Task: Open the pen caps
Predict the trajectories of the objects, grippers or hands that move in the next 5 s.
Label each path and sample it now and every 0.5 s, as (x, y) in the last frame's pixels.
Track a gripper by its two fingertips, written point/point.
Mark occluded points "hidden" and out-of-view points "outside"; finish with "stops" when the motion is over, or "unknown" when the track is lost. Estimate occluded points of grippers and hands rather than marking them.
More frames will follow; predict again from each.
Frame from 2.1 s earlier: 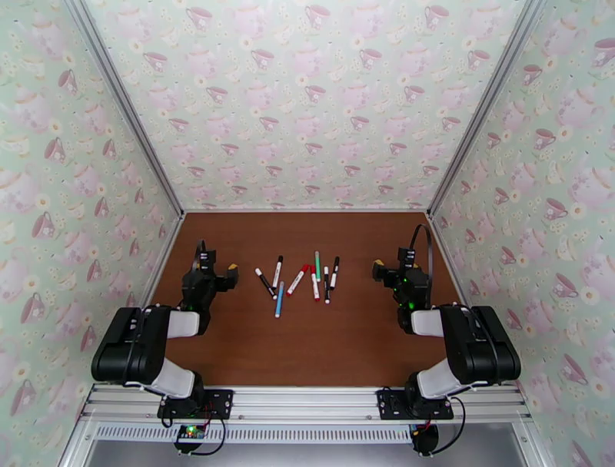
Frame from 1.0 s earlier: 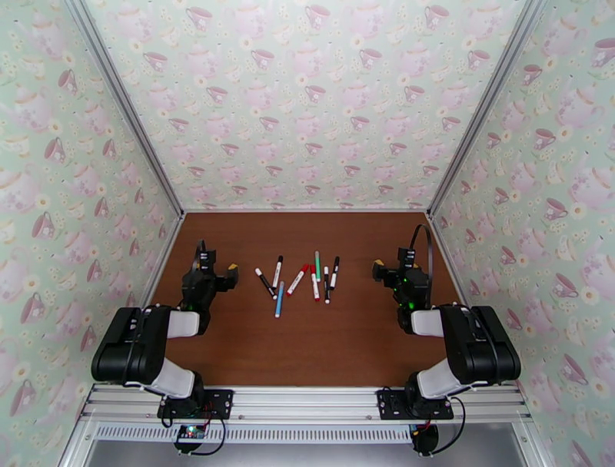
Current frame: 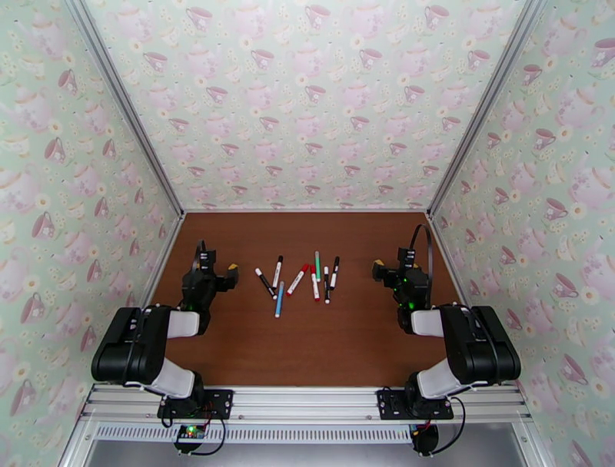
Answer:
left gripper: (234, 265)/(234, 265) (234, 262)/(234, 262) (241, 265)/(240, 265) (252, 274)/(250, 273) (270, 287)/(266, 287) (287, 293)/(277, 293) (290, 296)/(277, 296) (287, 302)/(273, 302) (283, 301)/(275, 301) (283, 302)/(276, 302) (286, 303)/(280, 303)
right gripper: (377, 260)/(377, 260) (379, 258)/(379, 258) (375, 259)/(376, 259) (367, 265)/(369, 265) (348, 282)/(352, 281) (335, 295)/(337, 293) (331, 298)/(332, 295) stops

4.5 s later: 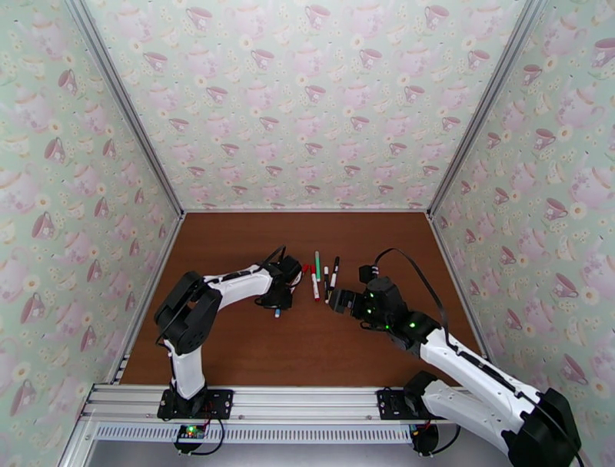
blue pen: (280, 301) (283, 300) (286, 299) (297, 303) (307, 302) (311, 306) stops
translucent pen cap: hidden hidden (290, 282) (302, 284) (311, 281) (316, 285) (319, 288) stops
left gripper: (283, 302)/(276, 302) (286, 303)/(280, 303) (289, 304)/(284, 304) (298, 311)/(295, 311) (306, 311)/(306, 312) (310, 314)/(311, 315) (312, 315)/(314, 316) (313, 315)/(315, 316) (316, 313)/(317, 315) stops
right gripper: (329, 299)/(331, 295) (329, 296)/(329, 293) (329, 293)/(327, 291) (327, 283)/(323, 282) (322, 281)/(318, 280) stops

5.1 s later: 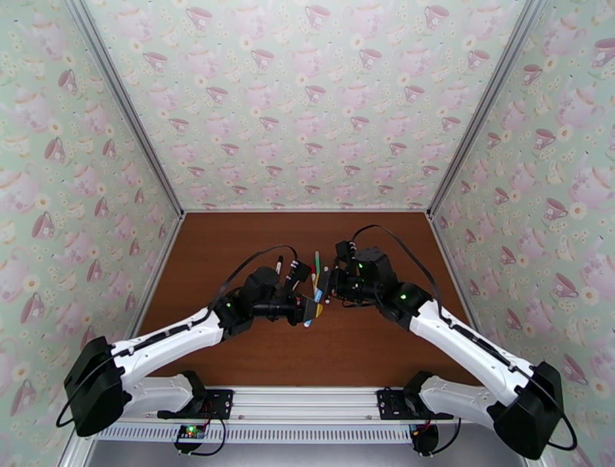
blue pen: (314, 306) (316, 306) (312, 309) (303, 314) (285, 309) (279, 310) (269, 312) (263, 317) (258, 320) stops
left gripper: (318, 310)/(320, 311) (321, 310)/(322, 312) (316, 314)/(317, 316) (307, 320)/(307, 321) (289, 312)/(291, 313) (284, 311)/(284, 312) (274, 313)/(273, 314) (269, 318)/(268, 319) (265, 320)/(263, 321) stops
right gripper: (319, 280)/(316, 281) (324, 280)/(320, 280) (330, 277)/(327, 277) (337, 272)/(334, 272) (344, 295)/(342, 295) (346, 305)/(345, 305) (346, 317)/(346, 317) (347, 320)/(347, 320) (346, 327)/(348, 327) (346, 331)/(349, 331) (345, 332)/(350, 332)

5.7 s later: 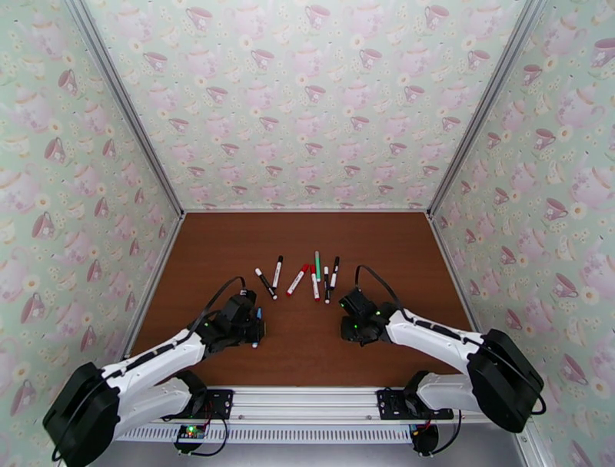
black marker with white ends: (266, 284) (266, 284) (266, 284) (266, 284) (266, 284) (266, 284) (266, 283) (264, 284) (262, 286) (274, 292) (296, 302)
left gripper: (264, 329)/(261, 330) (263, 332)/(257, 332) (263, 331)/(254, 331) (267, 327)/(253, 327) (269, 310)/(254, 310) (271, 292)/(256, 293) (270, 285)/(259, 286) (267, 286)/(260, 287) (266, 288)/(259, 288) (278, 296)/(273, 296) (298, 308)/(294, 308)
right gripper: (343, 330)/(351, 331) (333, 322)/(339, 322) (328, 320)/(332, 320) (328, 317)/(332, 317) (327, 314)/(330, 314) (326, 311)/(328, 310) (321, 310)/(322, 308) (318, 310)/(317, 308) (317, 309)/(317, 308) (319, 305)/(318, 304) (323, 298)/(321, 297)

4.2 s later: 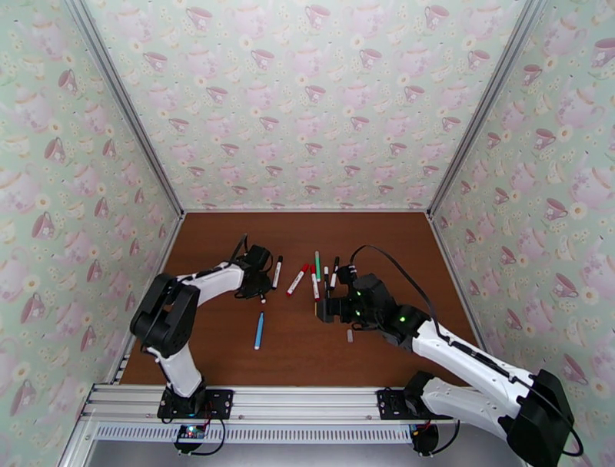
black marker with white ends: (261, 286) (283, 296) (305, 306) (319, 312) (320, 313) (321, 314) (322, 315) (321, 313) (321, 311) stops
left gripper: (266, 288)/(259, 289) (286, 300)/(281, 301) (305, 313)/(303, 313) (318, 320)/(317, 320) (319, 321)/(318, 322) (320, 322)/(320, 323) (322, 321)/(322, 322) (323, 317)/(324, 318) (325, 312)/(326, 314) (327, 309)/(328, 311) (331, 309)/(332, 311)
right gripper: (317, 309)/(317, 308) (321, 302)/(319, 301) (324, 295)/(322, 294) (327, 291)/(323, 290) (327, 290)/(323, 289) (327, 289)/(324, 289) (328, 288)/(324, 288) (328, 286)/(324, 286) (328, 284)/(324, 284) (331, 282)/(326, 282) (335, 281)/(330, 281)

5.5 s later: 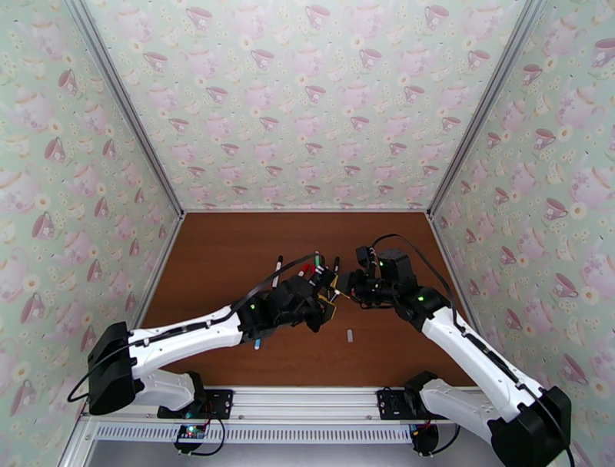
black marker with white ends: (326, 308) (319, 314) (312, 316) (304, 306) stops
white marker cap: (337, 291) hidden hidden hidden hidden hidden (358, 335) (355, 335) (352, 336) hidden hidden
left gripper: (332, 311)/(333, 313) (326, 316)/(327, 318) (318, 316)/(320, 318) (310, 305)/(312, 307) (308, 303)/(310, 305) stops
right gripper: (337, 282)/(332, 282) (343, 271)/(339, 271) (350, 268)/(347, 268) (358, 294)/(357, 294) (357, 317)/(356, 317) (354, 322)/(354, 323) (354, 329)/(357, 330) (351, 330)/(354, 331) (346, 329)/(350, 330) (342, 330)/(348, 330) (339, 331)/(347, 331)

